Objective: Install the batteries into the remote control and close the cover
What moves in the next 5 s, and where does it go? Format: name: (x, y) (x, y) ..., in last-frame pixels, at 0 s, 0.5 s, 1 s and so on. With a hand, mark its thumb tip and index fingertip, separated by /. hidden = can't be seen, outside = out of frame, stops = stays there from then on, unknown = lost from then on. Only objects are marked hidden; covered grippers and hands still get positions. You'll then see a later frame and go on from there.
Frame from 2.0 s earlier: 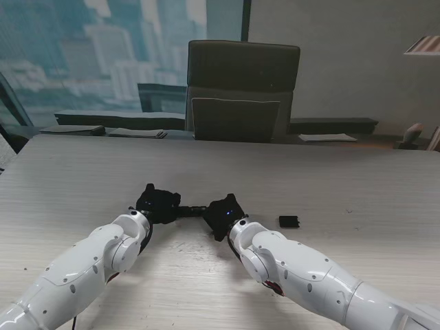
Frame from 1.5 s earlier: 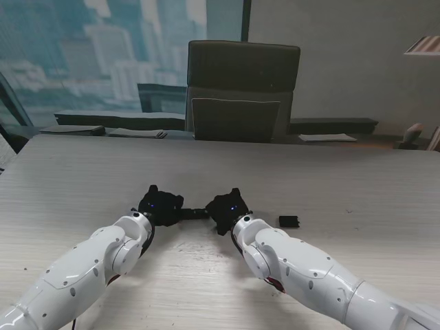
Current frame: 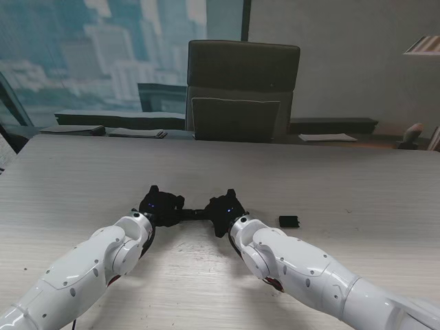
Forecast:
black remote control: (187, 215) (190, 216) (194, 217) stops
left robot hand: (178, 221)/(181, 207) (182, 222)/(186, 209) (185, 223)/(189, 209) stops
right robot hand: (219, 235)/(207, 215) (213, 226)/(206, 211) (208, 223)/(204, 210) stops

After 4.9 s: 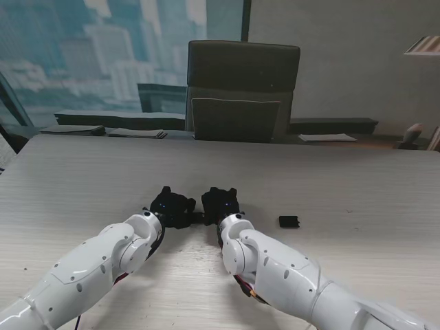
right robot hand: (206, 224)/(206, 212) (208, 225)/(208, 213) (210, 225)/(210, 213) (207, 219)/(210, 208) (204, 213)/(211, 203) (203, 210)/(215, 202) (203, 210)/(222, 204) (201, 209)/(219, 205) (200, 211)/(218, 208) stops

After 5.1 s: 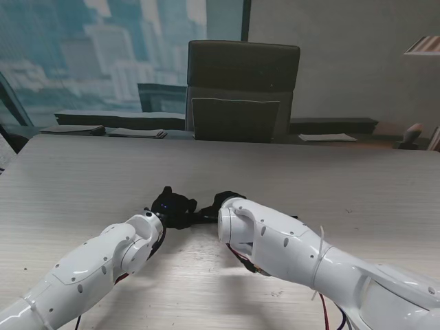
right robot hand: (199, 212)/(217, 208) (201, 213)/(217, 208) (203, 214)/(216, 208) (204, 215)/(216, 207) (205, 216)/(216, 207) (204, 216)/(215, 207) (205, 216)/(217, 207) (206, 215)/(220, 208) (207, 215)/(220, 207) stops

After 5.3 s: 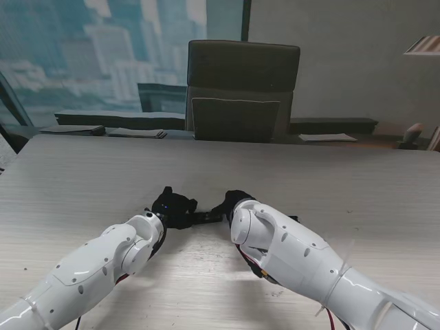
left robot hand: (190, 224)/(194, 210) (180, 220)/(185, 204) (181, 208)/(181, 195) (181, 213)/(184, 197) (181, 208)/(184, 192) (184, 208)/(186, 192) (184, 217)/(188, 201) (186, 221)/(189, 205) stops
right robot hand: (211, 211)/(228, 206) (217, 212)/(232, 206) (220, 211)/(234, 204) (228, 205)/(241, 195) (230, 206)/(243, 196) (234, 205)/(246, 195) (242, 208)/(252, 197) (267, 208)/(264, 190) (277, 214)/(271, 194) (287, 219)/(279, 197) (288, 222)/(281, 202)

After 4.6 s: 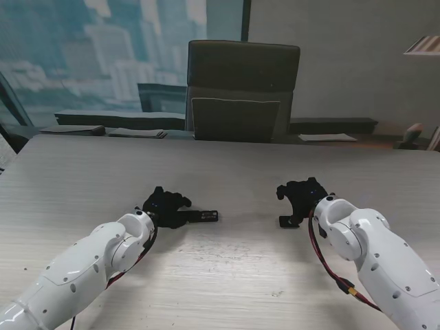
black battery cover: (289, 222) (289, 222) (289, 220) (288, 217) (283, 215) (267, 219) (247, 225) (239, 226) stops
right robot hand: (289, 220)/(280, 198) (288, 223)/(281, 203) (287, 224)/(283, 206) (287, 222)/(283, 208) (282, 220)/(280, 207) (267, 223)/(263, 211) (249, 227)/(242, 216) (242, 227)/(236, 216) (242, 227)/(243, 214) (242, 225)/(246, 217) (249, 230)/(236, 217)

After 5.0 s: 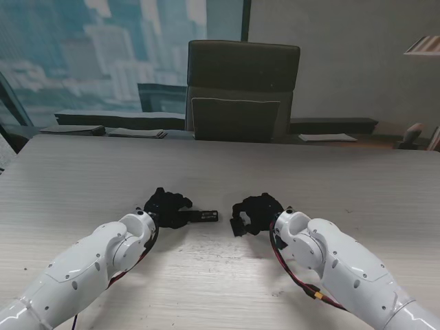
black battery cover: (238, 226) (238, 226) (238, 226) (239, 224) (242, 224) (244, 225) (243, 224) (241, 222) (239, 220) (230, 210) (223, 203)
right robot hand: (249, 230)/(236, 217) (248, 230)/(225, 223) (247, 229)/(225, 225) (246, 228)/(228, 224) (247, 227)/(234, 222) (249, 226)/(240, 221) (248, 225)/(241, 219) (246, 225)/(239, 216) (243, 225)/(237, 212) (235, 216)/(230, 204) (228, 209)/(223, 197)

